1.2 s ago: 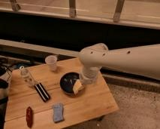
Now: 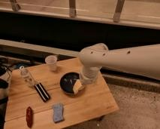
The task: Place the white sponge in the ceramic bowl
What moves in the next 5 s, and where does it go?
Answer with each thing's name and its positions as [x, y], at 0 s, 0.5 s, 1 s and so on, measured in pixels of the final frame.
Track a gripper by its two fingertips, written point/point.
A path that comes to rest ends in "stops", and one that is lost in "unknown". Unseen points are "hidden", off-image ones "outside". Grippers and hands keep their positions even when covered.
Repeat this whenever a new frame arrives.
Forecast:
robot's right gripper: [77, 93]/[94, 85] [76, 95]/[93, 86] [74, 96]/[91, 86] [71, 97]/[87, 87] [63, 99]/[79, 90] [60, 103]/[76, 93] [61, 106]/[76, 95] [61, 108]/[76, 97] [59, 109]/[75, 97] [49, 111]/[64, 99] [47, 114]/[62, 101]

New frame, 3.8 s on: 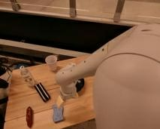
robot's right gripper: [60, 108]/[76, 97] [53, 109]/[68, 98] [44, 114]/[59, 100] [49, 116]/[64, 103] [47, 114]/[62, 101] [48, 113]/[63, 101] [49, 113]/[64, 102] [51, 114]/[65, 103] [51, 115]/[65, 104] [51, 117]/[66, 105] [51, 117]/[66, 105]

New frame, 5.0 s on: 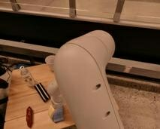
blue-grey sponge: [58, 113] [58, 110] [57, 108] [56, 106] [56, 103] [55, 101] [54, 99] [54, 96] [53, 94] [52, 91] [52, 89]
robot's right gripper: [51, 117]/[66, 105] [52, 117]/[66, 105] [52, 116]/[65, 106] [57, 112]/[62, 109] [57, 110]/[57, 109] [51, 107]/[53, 105] [44, 112]/[52, 104] [48, 107]/[49, 105] [53, 97]/[55, 96] [58, 87]/[60, 86] [54, 87]/[56, 86]

